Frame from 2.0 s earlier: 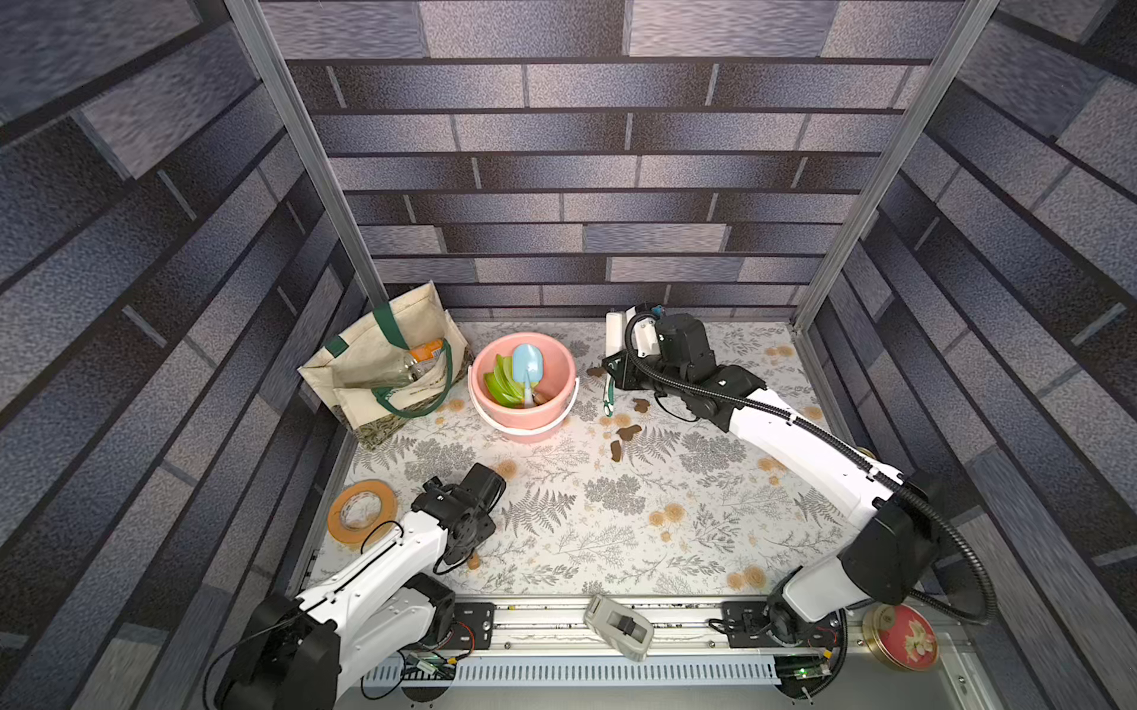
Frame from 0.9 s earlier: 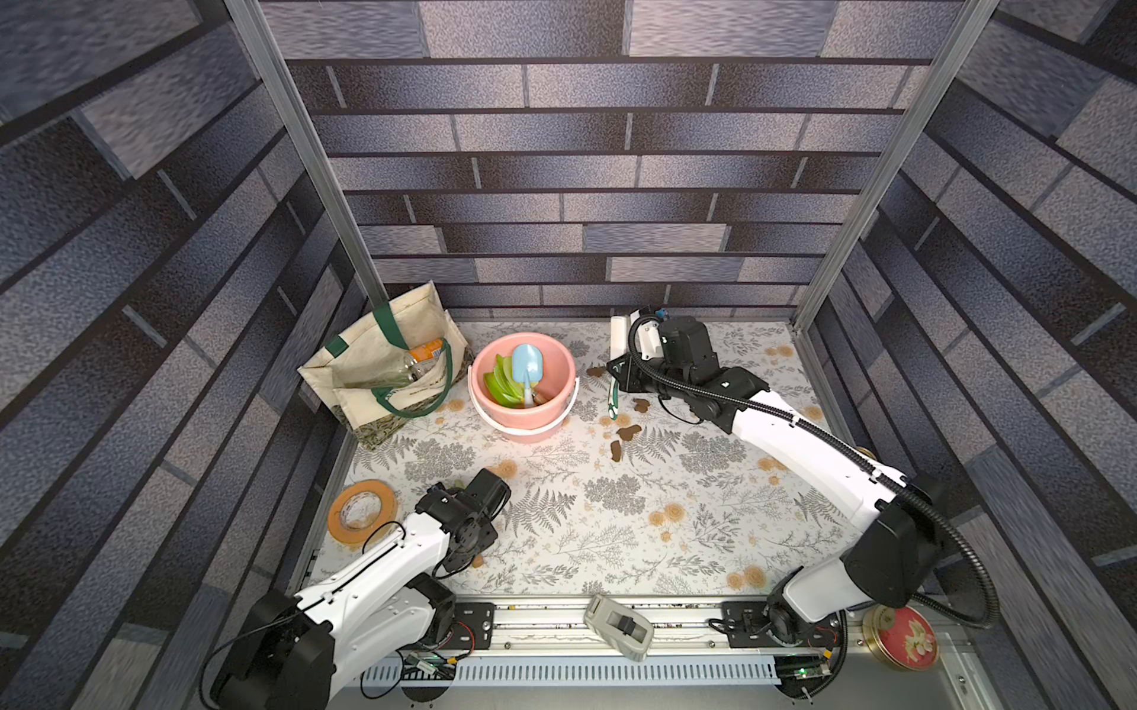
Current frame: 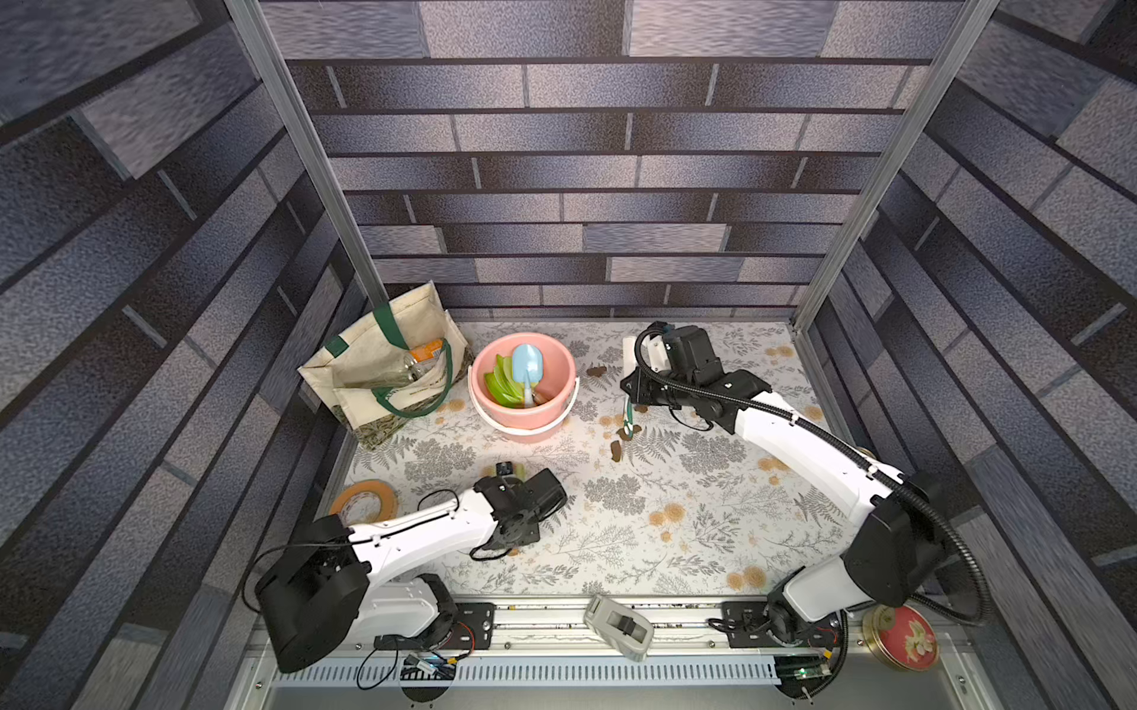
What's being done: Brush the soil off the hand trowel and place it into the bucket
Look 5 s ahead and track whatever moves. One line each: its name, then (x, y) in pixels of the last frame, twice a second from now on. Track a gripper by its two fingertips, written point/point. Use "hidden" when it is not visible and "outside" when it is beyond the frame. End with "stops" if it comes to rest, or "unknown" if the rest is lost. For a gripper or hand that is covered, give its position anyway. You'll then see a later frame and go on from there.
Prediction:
white brush with green handle: (629, 387) (657, 435) (671, 465) (674, 479) (673, 480) (672, 475) (658, 446) (625, 395) (611, 358) (609, 342) (594, 338)
green hand fork with orange handle: (513, 515) (561, 513) (565, 504) (568, 498) stops
robot's left gripper: (504, 534)/(516, 532) (550, 529)/(561, 534) (552, 519)/(562, 524) (553, 512)/(563, 517) (550, 513)/(560, 518) (550, 513)/(560, 518) (544, 494)/(573, 505) (537, 447)/(566, 444) (583, 357)/(598, 357) (622, 357)/(628, 362) (616, 354)/(618, 356)
robot's right gripper: (623, 383)/(627, 383) (650, 440)/(653, 441) (666, 473)/(672, 474) (663, 480)/(676, 481) (667, 500)/(680, 500) (671, 500)/(677, 500) (661, 470)/(667, 470) (630, 422)/(634, 422) (611, 382)/(613, 382) (607, 375)/(608, 375) (603, 376)/(603, 376)

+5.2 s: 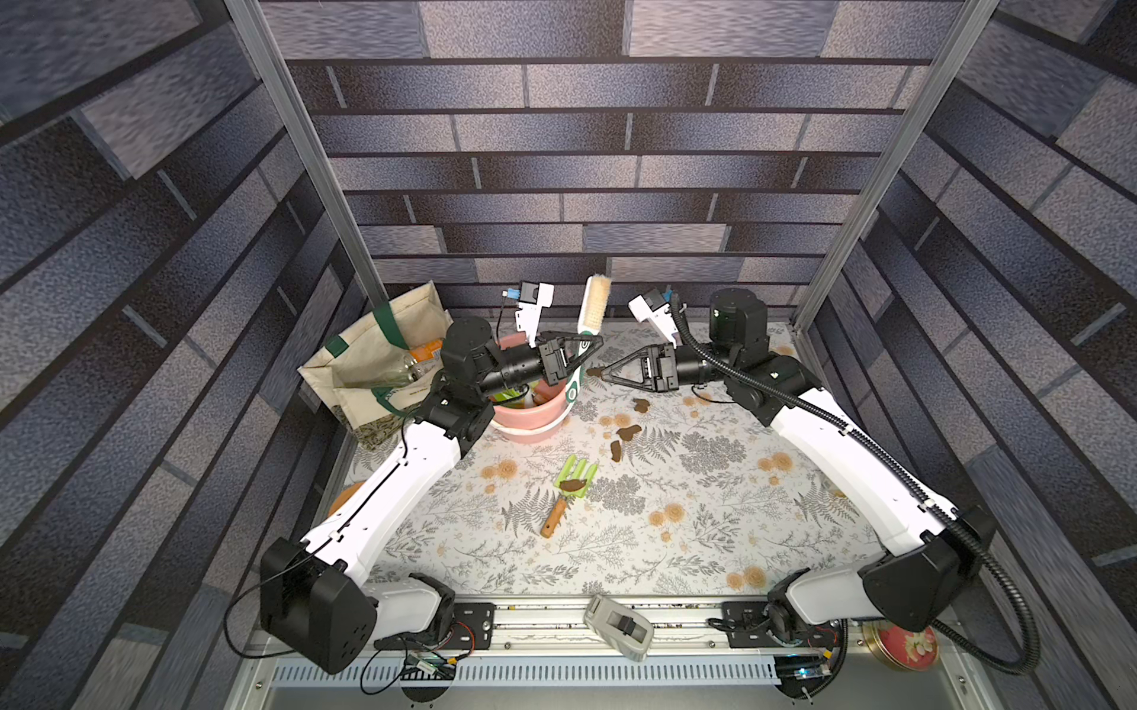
white brush with green handle: (586, 337) (582, 327) (586, 317) (588, 309) (596, 311) (606, 313) (601, 313) (604, 315) (610, 317) (619, 318) (629, 319)
robot's left gripper: (601, 341)/(603, 342) (589, 330)/(592, 330) (598, 316)/(601, 315) (607, 307)/(609, 306) (590, 323)/(612, 313) (580, 333)/(604, 316) (602, 330)/(621, 315) (613, 318)/(618, 314) (620, 328)/(624, 326) (638, 324)/(640, 326) (645, 330)/(647, 332)
robot's right gripper: (602, 376)/(602, 376) (600, 364)/(606, 364) (587, 363)/(593, 364) (587, 361)/(589, 362) (610, 357)/(613, 356) (632, 351)/(637, 349) (623, 350)/(627, 348) (620, 352)/(626, 350) (620, 352)/(640, 344) (615, 362)/(626, 355) (612, 366)/(617, 363)

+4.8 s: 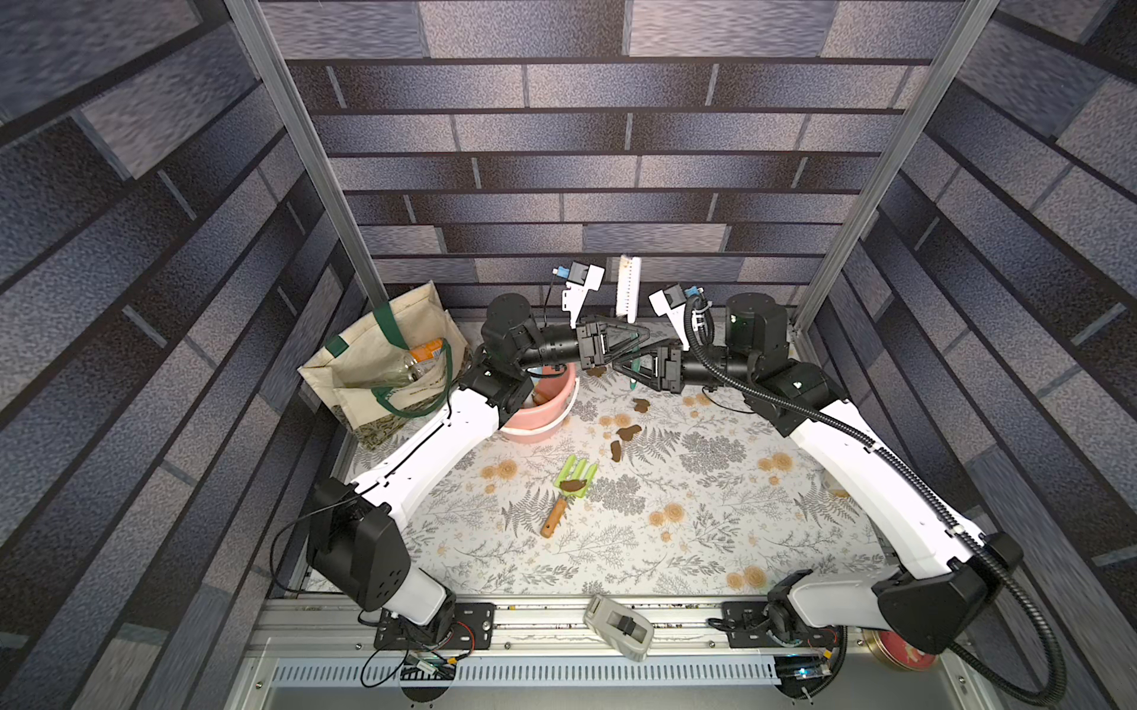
white brush with green handle: (629, 319) (629, 319) (633, 343) (638, 379) (641, 401) (641, 407) (639, 418) (631, 471) (627, 490) (620, 490) (618, 486)
robot's left gripper: (645, 330)/(647, 332) (645, 330)/(646, 332) (618, 331)/(636, 337) (554, 479)/(586, 493) (540, 511)/(568, 526) (548, 514)/(567, 524) (553, 516)/(562, 522) (573, 496)/(581, 503) stops
robot's right gripper: (614, 364)/(620, 360) (613, 366)/(615, 364) (623, 368)/(628, 368) (641, 411)/(649, 410) (641, 439)/(649, 437) (642, 447)/(650, 445) (641, 454)/(649, 452) (636, 507)/(643, 504) (633, 527)/(640, 523) stops

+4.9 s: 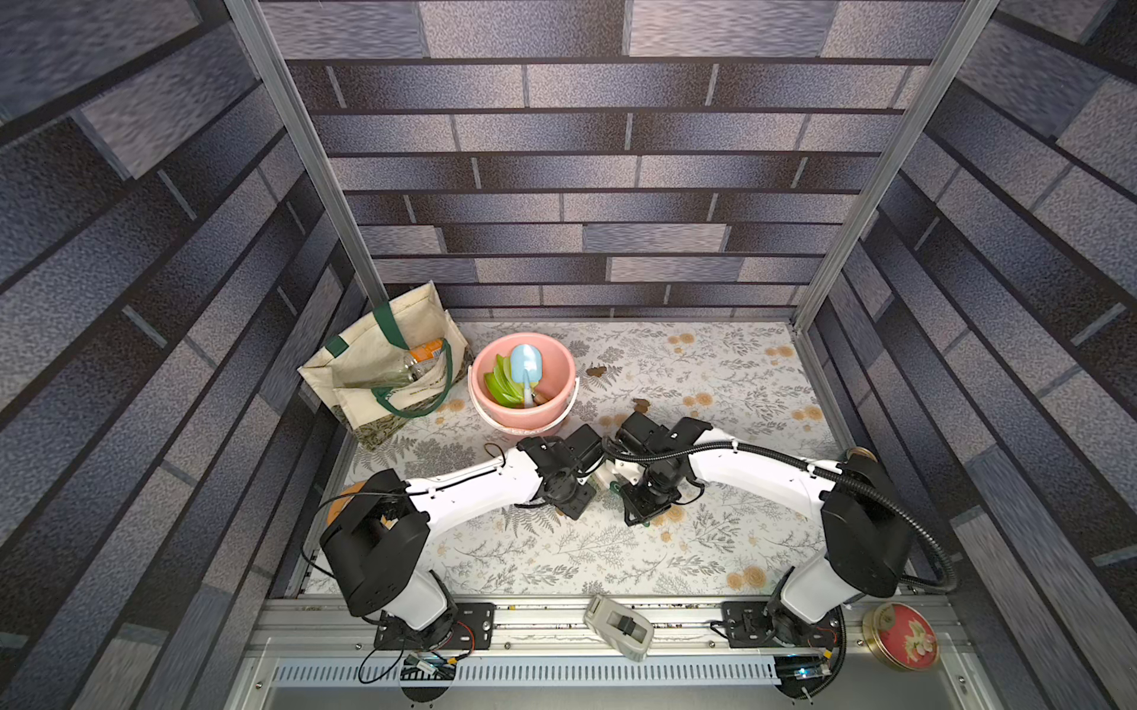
white brush with green handle: (616, 488) (625, 477) (639, 460) (633, 461) (615, 486) (627, 476) (635, 465) (630, 466) (620, 477) (622, 472) (641, 447)
brown soil clump: hidden hidden (603, 470) (604, 469) hidden hidden hidden hidden hidden hidden (625, 449)
robot's right gripper: (628, 523)/(635, 520) (638, 514)/(645, 509) (662, 488)/(670, 484) (639, 503)/(646, 500) (625, 523)/(632, 519) (636, 514)/(643, 510) (663, 498)/(671, 493) (638, 502)/(645, 498) (628, 518)/(635, 514) (639, 511)/(646, 505) (655, 489)/(662, 485)

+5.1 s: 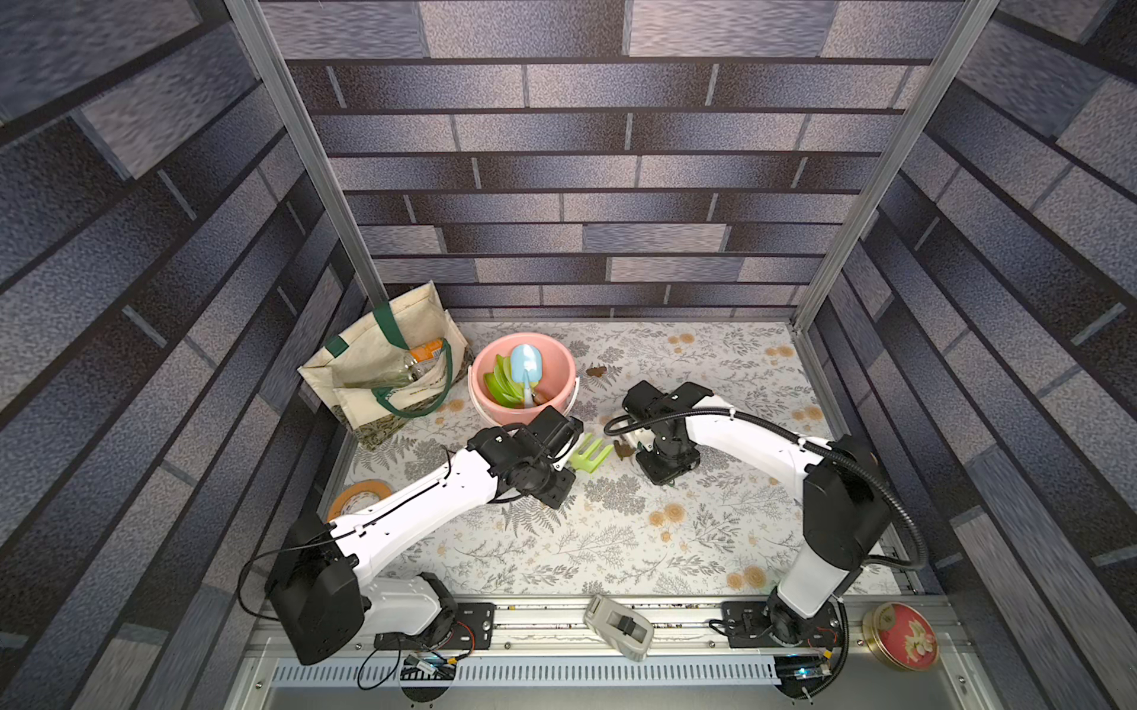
white brush with green handle: (645, 442) (657, 398) (672, 371) (651, 373) (646, 376) (644, 375) (650, 374) (670, 355) (649, 366) (640, 361) (638, 354)
green hand fork with orange handle: (577, 467) (602, 414) (615, 366) (625, 351) (622, 352) (618, 362) (622, 368) (623, 365) (627, 362) (628, 367) (611, 369)
robot's left gripper: (554, 484)/(564, 490) (591, 438)/(597, 435) (616, 383)/(616, 374) (626, 373)/(625, 363) (630, 377)/(630, 367) (619, 390)/(620, 380) (624, 397)/(626, 388) (625, 396)/(626, 386) (629, 392)/(630, 382) (635, 399)/(637, 390) (634, 400)/(636, 391)
robot's right gripper: (658, 481)/(665, 477) (661, 439)/(670, 436) (660, 410)/(669, 407) (639, 413)/(647, 410) (635, 412)/(642, 408) (641, 417)/(648, 413) (648, 405)/(656, 402) (656, 387)/(663, 383) (634, 411)/(641, 407) (627, 406)/(634, 402) (635, 379)/(642, 376)

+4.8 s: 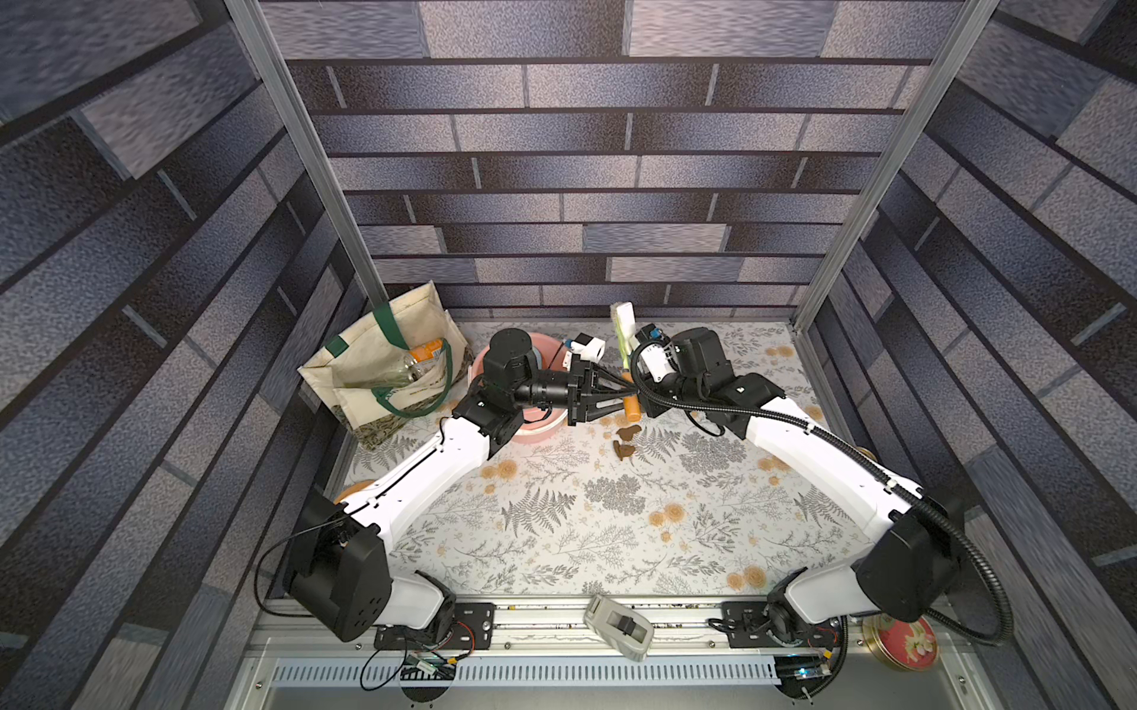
white brush with green handle: (633, 353) (648, 357) (659, 383) (660, 419) (657, 437) (657, 443) (648, 446) stops
green hand fork with orange handle: (629, 371) (574, 364) (537, 356) (520, 345) (509, 333) (518, 344) (513, 354) stops
light blue trowel: (528, 371) (528, 371) hidden hidden (517, 351) hidden (512, 353) stops
robot's left gripper: (636, 401)/(637, 392) (601, 397)/(605, 389) (539, 395)/(547, 391) (523, 366)/(532, 363) (510, 359)/(519, 356) (514, 352)/(528, 349) (505, 359)/(533, 353) (412, 370)/(461, 355) (391, 446)/(434, 425) (404, 433)/(446, 416) (419, 424)/(460, 413)
robot's right gripper: (629, 387)/(636, 383) (648, 379)/(655, 377) (658, 425)/(666, 423) (661, 458)/(669, 458) (660, 462)/(668, 461) (659, 465)/(669, 465) (660, 449)/(677, 449) (698, 386)/(734, 388) (759, 391)/(809, 401) (760, 411)/(807, 423) (738, 413)/(782, 421)

